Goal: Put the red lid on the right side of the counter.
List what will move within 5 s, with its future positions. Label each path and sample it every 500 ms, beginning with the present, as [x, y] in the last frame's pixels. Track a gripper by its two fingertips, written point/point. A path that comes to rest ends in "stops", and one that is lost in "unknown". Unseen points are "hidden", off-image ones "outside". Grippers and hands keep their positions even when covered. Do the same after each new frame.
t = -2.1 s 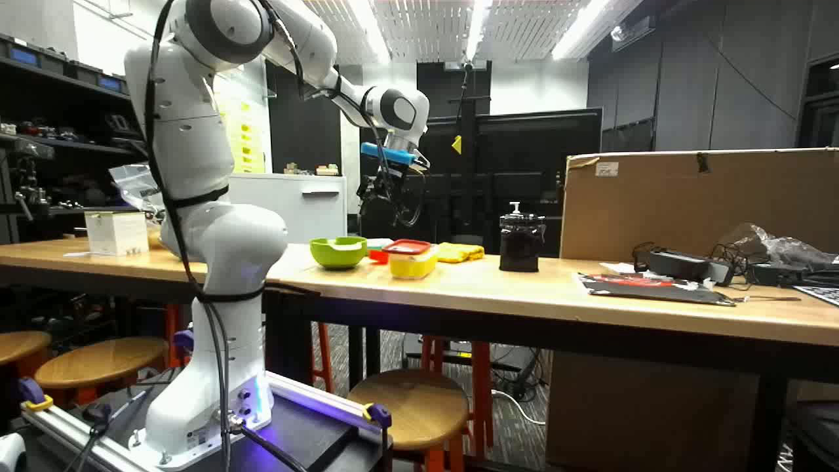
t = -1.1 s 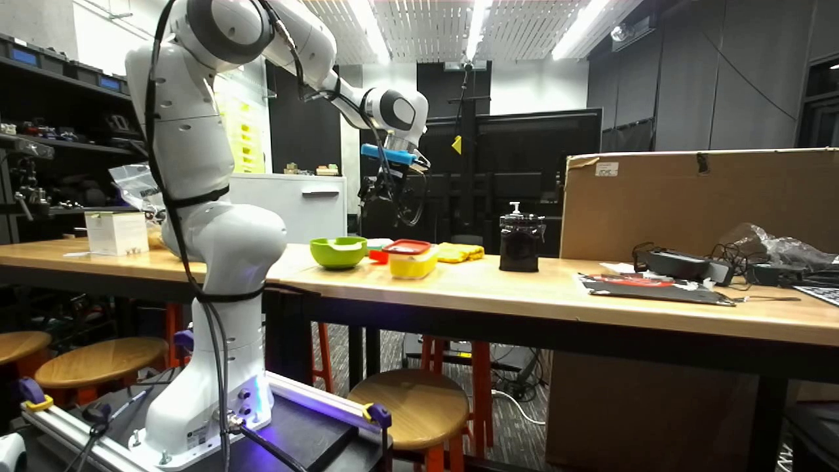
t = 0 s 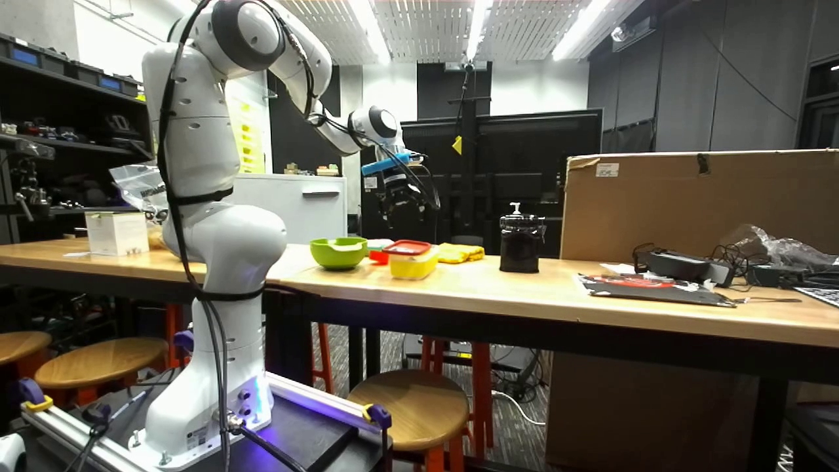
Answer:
gripper: [421, 220]/[393, 227] [424, 220]/[397, 229] [418, 214]/[394, 228] [399, 202]/[377, 220] [397, 204]/[377, 224] [398, 212]/[379, 232] [389, 218]/[370, 238] [388, 226]/[369, 246] [395, 224]/[376, 244] [402, 220]/[383, 239] [409, 225]/[390, 244]

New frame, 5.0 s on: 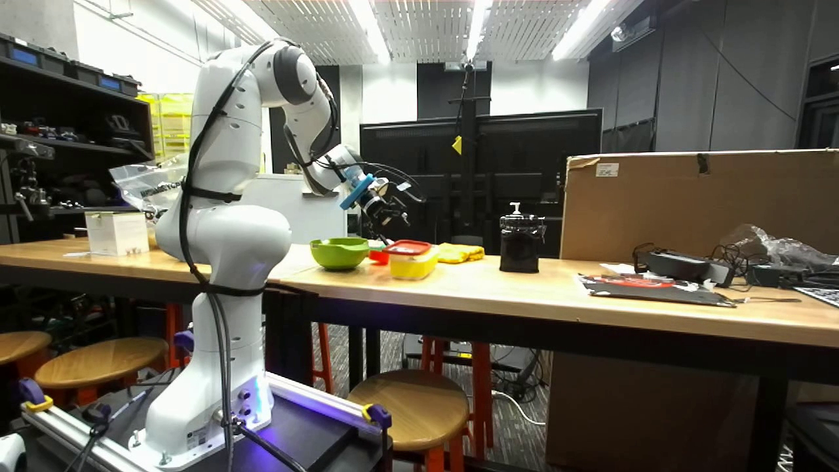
red lid: [408, 246] [408, 246] [408, 246] [410, 246] [412, 246] [413, 242] [415, 234] [420, 222] [437, 203] [460, 198] [476, 205]
gripper: [409, 225]/[390, 244] [410, 229]/[391, 248] [411, 233]/[393, 251] [411, 241]/[399, 252] [408, 245]/[405, 247] [408, 242]/[405, 244] [410, 233]/[407, 235] [414, 219]/[411, 222] [431, 200]/[428, 203] [454, 195]/[451, 198] [470, 200]/[466, 203]

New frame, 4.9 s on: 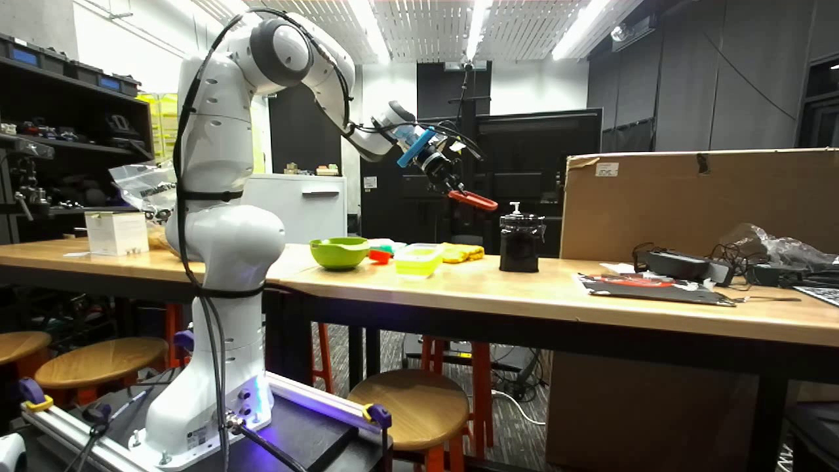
red lid: [472, 201] [485, 215] [494, 234] [503, 253] [502, 263] [504, 272] [507, 279] stops
gripper: [466, 197]/[463, 200] [479, 211]/[475, 214] [492, 229]/[488, 232] [492, 246]/[488, 249] [491, 255]/[487, 258] [491, 259]/[485, 263] [497, 252]/[478, 263] [498, 241]/[472, 256] [493, 228]/[466, 241] [479, 214]/[451, 225] [453, 203]/[426, 213]

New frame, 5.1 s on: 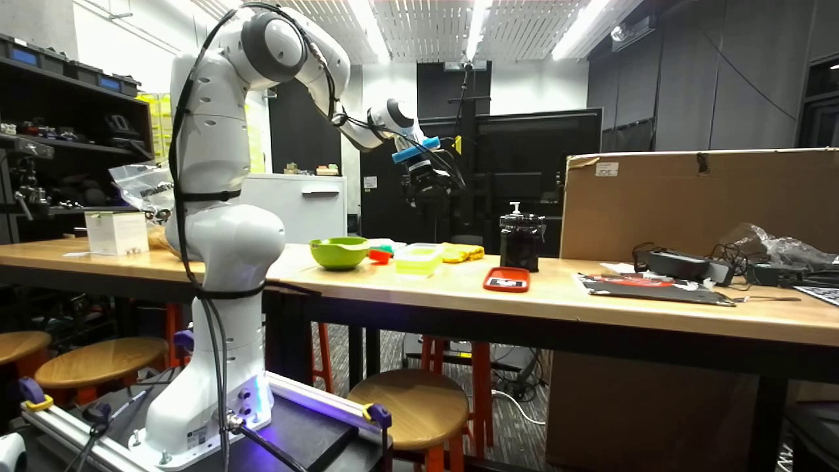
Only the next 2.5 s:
gripper: [449, 203]/[422, 213] [421, 201]/[395, 207] [402, 196]/[377, 200] [381, 194]/[358, 197] [362, 191]/[341, 193] [362, 192]/[341, 194]

